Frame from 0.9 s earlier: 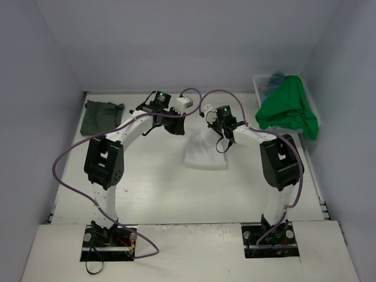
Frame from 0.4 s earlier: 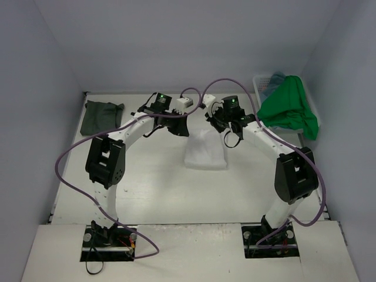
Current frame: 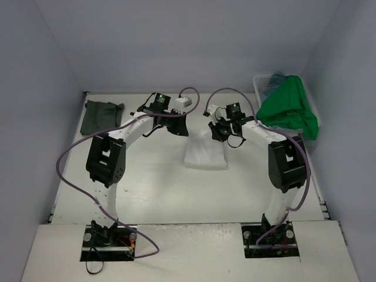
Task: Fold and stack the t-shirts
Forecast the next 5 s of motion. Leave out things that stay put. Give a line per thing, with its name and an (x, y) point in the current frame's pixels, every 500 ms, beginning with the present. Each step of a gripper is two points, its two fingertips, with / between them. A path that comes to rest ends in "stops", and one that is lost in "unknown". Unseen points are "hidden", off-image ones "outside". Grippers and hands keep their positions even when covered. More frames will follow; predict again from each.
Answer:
robot's left gripper: (189, 136)/(189, 136) (190, 137)/(190, 137) (198, 149)/(198, 149) (196, 147)/(196, 147) (189, 132)/(189, 132) (182, 137)/(183, 138) (182, 149)/(186, 150) (182, 149)/(187, 150) (183, 148)/(189, 149) (184, 149)/(190, 149) (192, 151)/(199, 152)
robot's right gripper: (213, 138)/(213, 138) (220, 144)/(220, 144) (221, 144)/(221, 144) (224, 140)/(224, 140) (218, 133)/(218, 133) (201, 147)/(201, 147) (200, 148)/(200, 148) (204, 143)/(204, 143) (210, 142)/(210, 142) (211, 150)/(211, 150) (210, 149)/(210, 149)

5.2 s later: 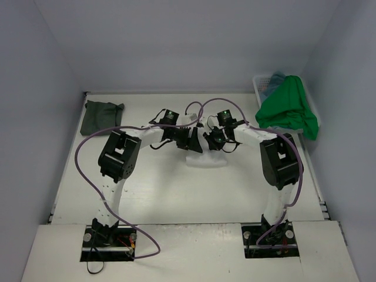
folded white t-shirt: (206, 147) (207, 147) (199, 146) (181, 138) (159, 134) (138, 128) (124, 117) (108, 114) (98, 110) (101, 113) (109, 102)
robot's left gripper: (196, 153)/(202, 154) (202, 155)/(202, 155) (191, 150)/(191, 150) (175, 143)/(175, 143) (154, 138)/(154, 138) (133, 130)/(134, 130) (121, 118)/(122, 118) (107, 120)/(108, 120) (91, 109)/(91, 110) (95, 120)/(95, 120) (105, 105)/(105, 105)
robot's right gripper: (210, 149)/(210, 149) (210, 149)/(210, 149) (218, 151)/(218, 151) (229, 146)/(229, 146) (229, 145)/(229, 145) (228, 143)/(228, 143) (228, 144)/(228, 144) stops

